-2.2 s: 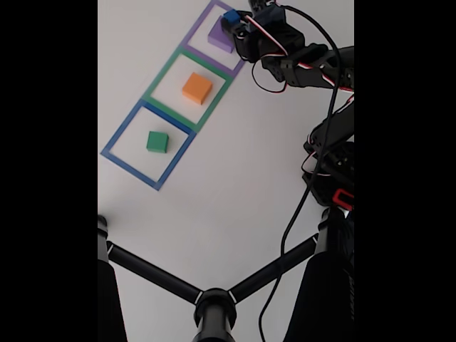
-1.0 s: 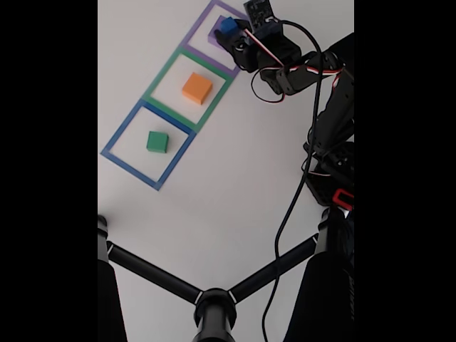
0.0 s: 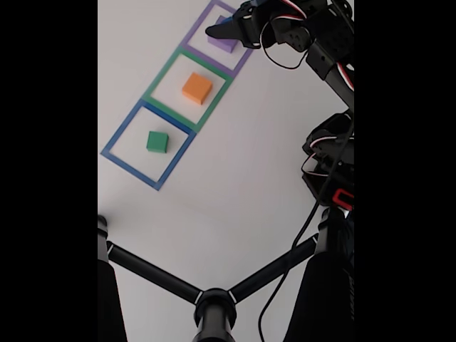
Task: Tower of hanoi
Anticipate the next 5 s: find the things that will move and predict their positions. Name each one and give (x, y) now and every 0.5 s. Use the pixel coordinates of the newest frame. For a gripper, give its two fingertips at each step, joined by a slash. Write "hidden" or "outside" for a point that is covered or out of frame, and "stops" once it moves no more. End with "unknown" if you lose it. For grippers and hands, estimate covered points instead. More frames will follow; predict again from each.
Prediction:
black robot gripper: (241, 6)/(206, 31) (233, 38)/(209, 62) (225, 71)/(213, 92) (213, 89)/(206, 120) (198, 96)/(191, 146) (185, 102)/(178, 167) (182, 108)/(177, 172) (178, 114)/(175, 177) (170, 119)/(169, 182) (165, 123)/(166, 185) (162, 126)/(164, 188)

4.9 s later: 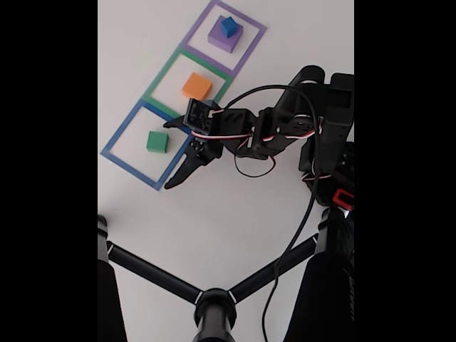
black robot gripper: (163, 125)/(165, 187) (159, 128)/(162, 190) (157, 130)/(161, 192) (156, 131)/(160, 194) (156, 131)/(159, 194) (156, 131)/(158, 192) (156, 131)/(155, 187) (156, 131)/(152, 174) (156, 131)/(150, 161) (156, 131)/(150, 157) (156, 132)/(150, 155)

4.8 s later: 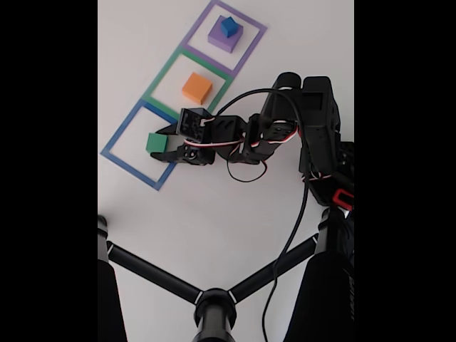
green block: (157, 143) (156, 143) (151, 143) (153, 121) (158, 95) (199, 59) (227, 33) (227, 38) (202, 58) (195, 71) (199, 76)
black robot gripper: (156, 132)/(150, 155) (155, 132)/(149, 155) (150, 131)/(145, 154) (154, 108)/(146, 134) (162, 82)/(152, 110) (207, 45)/(191, 75) (239, 20)/(219, 50) (237, 27)/(217, 52) (209, 47)/(191, 70) (200, 60)/(184, 80) (203, 66)/(188, 85)

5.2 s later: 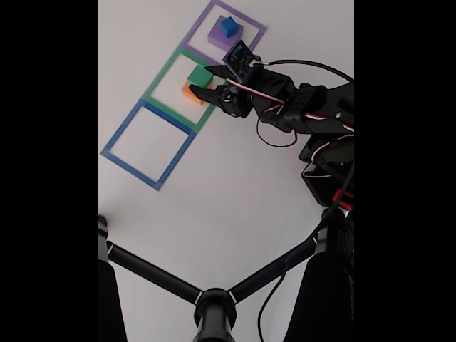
black robot gripper: (204, 68)/(189, 86) (206, 69)/(191, 88) (203, 71)/(189, 88) (200, 69)/(184, 91) (199, 68)/(177, 100) (207, 48)/(192, 66) (250, 21)/(237, 31) (270, 11)/(256, 21) (277, 7)/(261, 19) (281, 1)/(256, 19) (272, 1)/(233, 26)

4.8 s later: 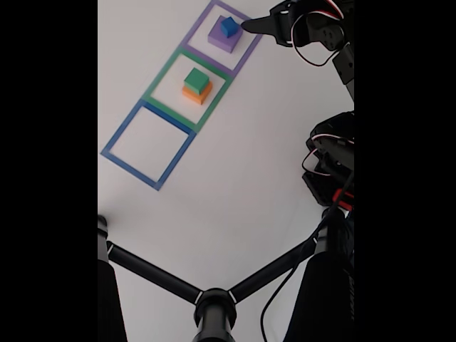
black robot gripper: (278, 0)/(241, 26) (262, 4)/(220, 27) (253, 7)/(213, 31) (246, 12)/(207, 36) (241, 17)/(205, 42) (237, 20)/(201, 45) (234, 19)/(197, 45) (234, 19)/(198, 46) (233, 20)/(199, 46) (233, 21)/(205, 40) (232, 21)/(217, 30)

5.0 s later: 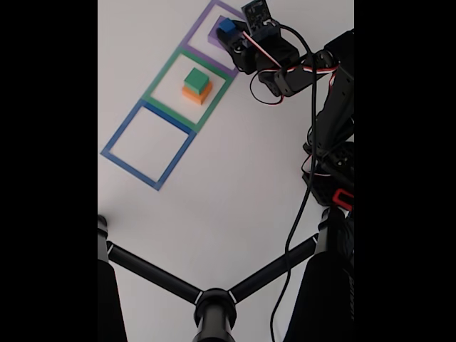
small blue cube: (227, 28) (227, 28) (219, 24) (241, 30) (239, 40) (220, 52) (202, 63) (201, 66) (199, 69) (198, 71) (198, 73)
black robot gripper: (232, 21)/(217, 30) (231, 21)/(217, 30) (224, 18)/(209, 29) (249, 23)/(231, 39) (247, 32)/(229, 50) (227, 44)/(211, 61) (207, 56)/(194, 71) (205, 58)/(192, 73) (203, 60)/(190, 75) (202, 62)/(189, 77) (202, 63)/(189, 78)

